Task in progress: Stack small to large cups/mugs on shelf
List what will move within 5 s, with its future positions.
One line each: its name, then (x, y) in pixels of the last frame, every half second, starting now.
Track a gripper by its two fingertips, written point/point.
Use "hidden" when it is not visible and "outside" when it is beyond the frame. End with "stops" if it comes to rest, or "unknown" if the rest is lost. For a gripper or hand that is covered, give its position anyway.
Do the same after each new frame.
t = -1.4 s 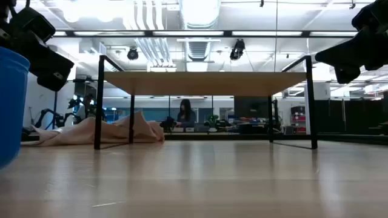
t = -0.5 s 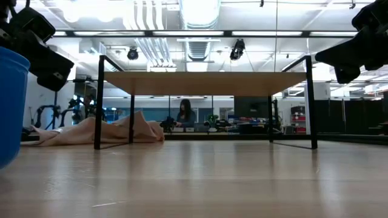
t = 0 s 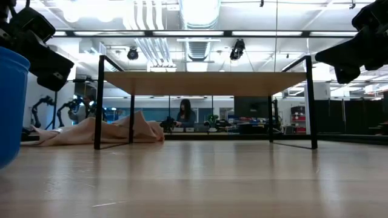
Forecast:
robot's left gripper: (70, 68)/(70, 68) (70, 68)/(70, 68) (78, 70)/(78, 70) outside outside outside outside outside outside outside (22, 10)/(22, 10)
robot's right gripper: (315, 58)/(315, 58) (315, 56)/(315, 56) (316, 9)/(316, 9) outside outside outside stops

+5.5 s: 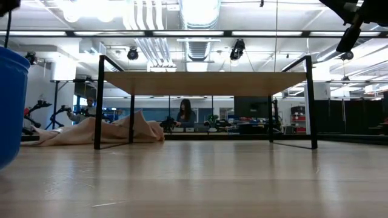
yellow mug: hidden hidden hidden hidden hidden hidden hidden (116, 13) (136, 33) (149, 37) (153, 48)
robot's left gripper: outside outside outside outside outside outside outside outside (148, 31)/(148, 31) (158, 35)/(158, 35) (162, 43)/(162, 43)
robot's right gripper: outside outside outside outside outside outside outside (314, 8)/(314, 8) (311, 12)/(311, 12) (310, 14)/(309, 15) (309, 15)/(309, 15)

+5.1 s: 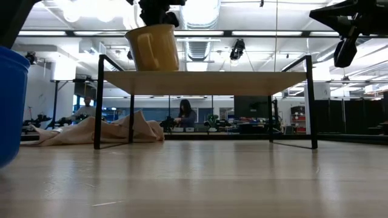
yellow mug: (153, 50) (155, 55) (159, 57) stops
robot's left gripper: (161, 43)/(161, 43) (162, 50)/(160, 49) (170, 50)/(167, 50) (167, 29)/(166, 28) outside outside outside outside outside outside outside
robot's right gripper: (309, 15)/(309, 15) (309, 15)/(309, 15) (309, 15)/(309, 15) (310, 14)/(309, 15) outside outside outside outside outside outside outside

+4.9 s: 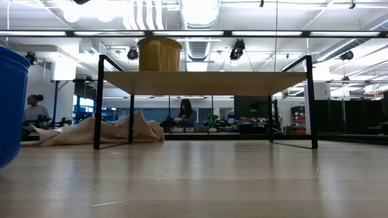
gray mug: hidden hidden hidden hidden hidden (347, 25) (242, 25) (212, 46) (221, 49) (224, 52) (223, 53)
robot's left gripper: outside outside outside outside outside (99, 3)/outside (99, 10)/(96, 3) (100, 10)/(97, 4) (101, 11)/(99, 4) stops
robot's right gripper: outside outside outside outside outside (342, 25)/(342, 25) (249, 29)/(249, 29) (223, 48)/(223, 48) (231, 48)/(232, 48) (233, 53)/(234, 54) (230, 53)/(233, 55)

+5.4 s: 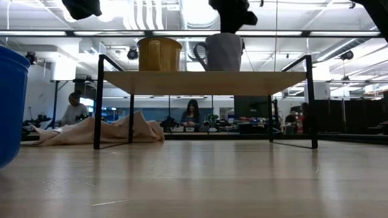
robot's left gripper: (102, 11)/(100, 5) (103, 11)/(101, 5) outside outside (188, 15)/(188, 14) (196, 20)/(196, 20) (195, 35)/(195, 35) (192, 38)/(192, 38) (196, 40)/(196, 40) (196, 42)/(196, 42) (198, 43)/(198, 43)
robot's right gripper: (223, 38)/(226, 40) (234, 25)/(234, 25) (242, 23)/(242, 23) (255, 6)/(255, 6) (283, 23)/(283, 23) (277, 23)/(277, 23) (263, 23)/(263, 23) (257, 32)/(257, 32) (255, 36)/(255, 36) (254, 37)/(254, 37) (251, 41)/(251, 41)

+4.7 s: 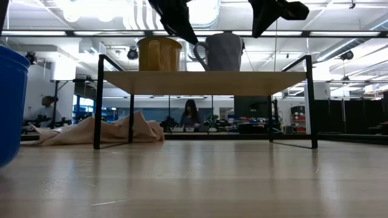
robot's left gripper: (196, 42)/(196, 42) (200, 46)/(200, 46) (199, 47)/(199, 47) (199, 47)/(199, 47) (199, 47)/(199, 47) (200, 45)/(200, 45) (197, 47)/(197, 47) (197, 49)/(197, 49) (200, 47)/(200, 47) (205, 41)/(205, 41) (199, 46)/(199, 46)
robot's right gripper: (254, 38)/(254, 38) (251, 41)/(251, 41) (244, 40)/(244, 40) (248, 46)/(248, 46) (241, 53)/(241, 53) (234, 53)/(234, 53) (243, 57)/(243, 58) (237, 46)/(237, 46) (237, 49)/(237, 49) (231, 49)/(231, 49) (239, 53)/(239, 53)

